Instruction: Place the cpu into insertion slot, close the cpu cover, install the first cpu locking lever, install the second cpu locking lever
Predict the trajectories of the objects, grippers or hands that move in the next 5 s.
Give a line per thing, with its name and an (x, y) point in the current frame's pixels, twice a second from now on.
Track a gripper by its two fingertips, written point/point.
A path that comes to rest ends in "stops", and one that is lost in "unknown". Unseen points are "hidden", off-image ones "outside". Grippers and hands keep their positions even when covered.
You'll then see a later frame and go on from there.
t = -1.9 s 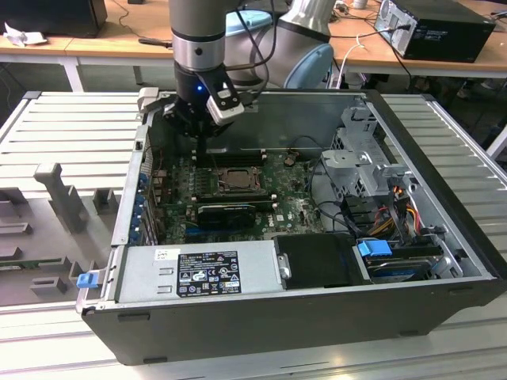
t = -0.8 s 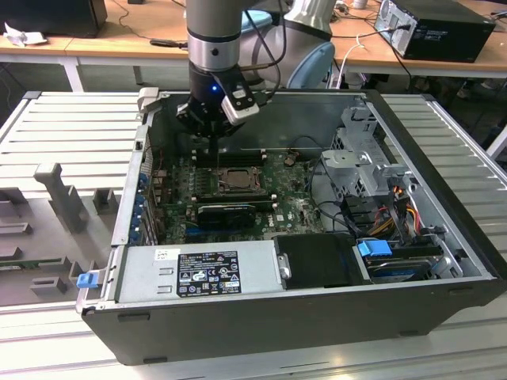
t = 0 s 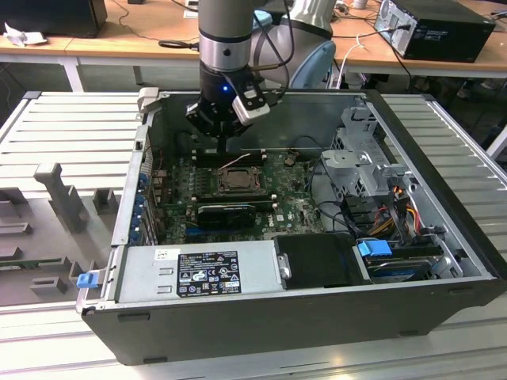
gripper: (222, 152)/(222, 152) (226, 152)/(226, 152) (230, 152)/(230, 152) (236, 152)/(235, 152) (236, 148)/(236, 148) (236, 149)/(235, 149) (236, 149)/(235, 149) (236, 152)/(235, 152) (237, 152)/(237, 152) (239, 154)/(239, 154) (239, 156)/(239, 156)

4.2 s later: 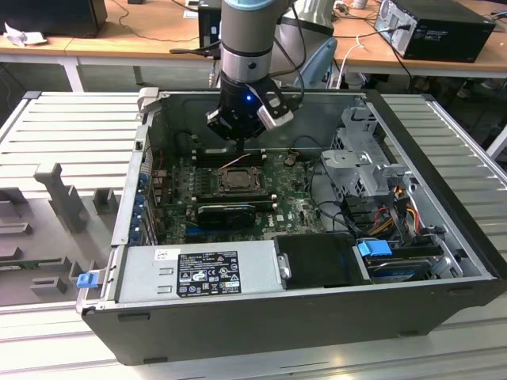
gripper: (239, 153)/(239, 153) (239, 155)/(239, 155) (240, 157)/(240, 157) (241, 159)/(241, 159) (243, 162)/(243, 162) (244, 164)/(244, 164) stops

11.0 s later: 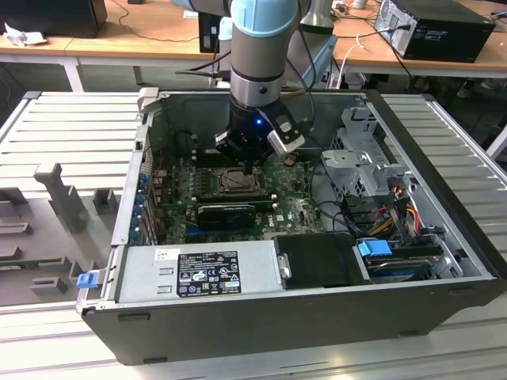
gripper: (247, 173)/(247, 173) (247, 169)/(247, 169) (248, 167)/(248, 167) (248, 170)/(248, 170) (249, 174)/(249, 174) (250, 179)/(249, 179) (251, 185)/(250, 185) (251, 185)/(250, 185) (249, 183)/(249, 183) stops

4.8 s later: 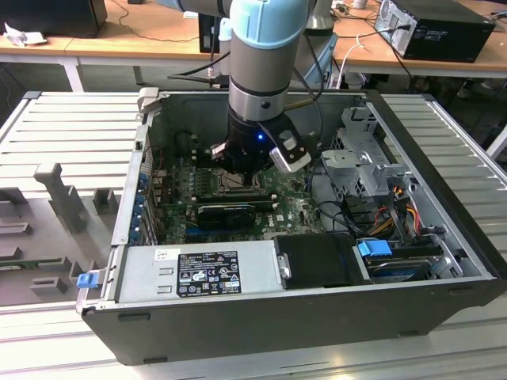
second metal cpu locking lever: (251, 180) (249, 181) (246, 183) (243, 184) (241, 186) (240, 188) (239, 189) stops
gripper: (247, 184)/(246, 184) (246, 184)/(245, 184) (241, 185)/(240, 185) (236, 186)/(236, 186) (231, 189)/(230, 189) (226, 191)/(226, 191) (224, 193)/(224, 193) (221, 195)/(220, 195) stops

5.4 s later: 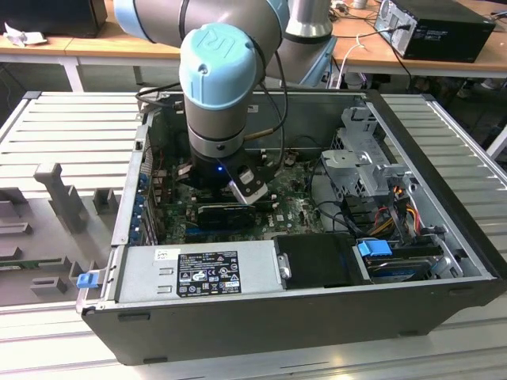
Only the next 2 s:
gripper: (216, 194)/(216, 194) (216, 194)/(215, 194) (216, 191)/(215, 191) (215, 186)/(215, 186) (215, 182)/(215, 182)

